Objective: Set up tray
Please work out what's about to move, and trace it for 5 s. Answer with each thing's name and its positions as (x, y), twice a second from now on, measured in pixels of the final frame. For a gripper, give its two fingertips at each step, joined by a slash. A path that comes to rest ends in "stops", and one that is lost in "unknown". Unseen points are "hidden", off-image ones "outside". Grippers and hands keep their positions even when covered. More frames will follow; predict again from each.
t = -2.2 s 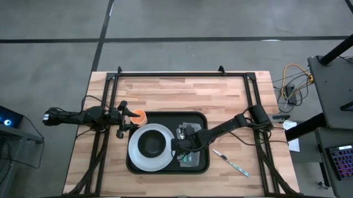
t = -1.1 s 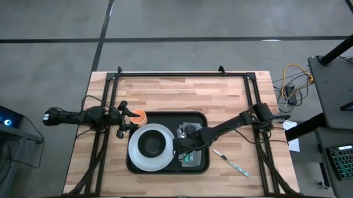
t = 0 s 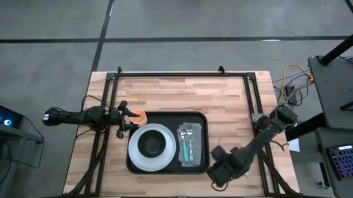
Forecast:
knife with teal patterned handle: (231, 163) (231, 163) (231, 163) (231, 163) (230, 163) (232, 162) (233, 160) (226, 155) (212, 148) (199, 145) (196, 144)
robot's right gripper: (217, 165)/(221, 163) (226, 164)/(230, 161) (231, 165)/(234, 162) (232, 167)/(234, 164) (234, 169)/(235, 167) (235, 168)/(235, 168) (235, 166)/(235, 166) (226, 161)/(227, 161) (213, 154)/(213, 154) (197, 149)/(197, 149) (195, 149)/(195, 149)

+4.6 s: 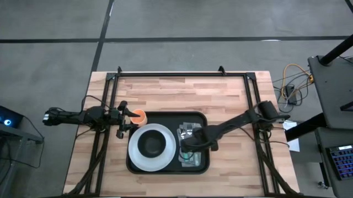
robot's right gripper: (196, 149)/(196, 149) (196, 149)/(196, 149) (197, 149)/(197, 149) (194, 149)/(197, 149) (193, 149)/(196, 149) (193, 143)/(195, 143) (190, 141)/(193, 140) (190, 141)/(191, 139) (182, 143)/(181, 140) (194, 140)/(193, 138) (205, 120)/(204, 117)

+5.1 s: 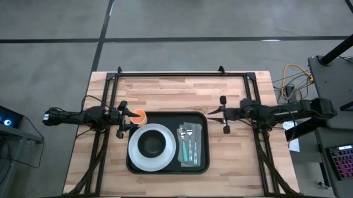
robot's right gripper: (206, 118)/(206, 115) (211, 117)/(211, 114) (215, 117)/(215, 114) (219, 113)/(219, 111) stops

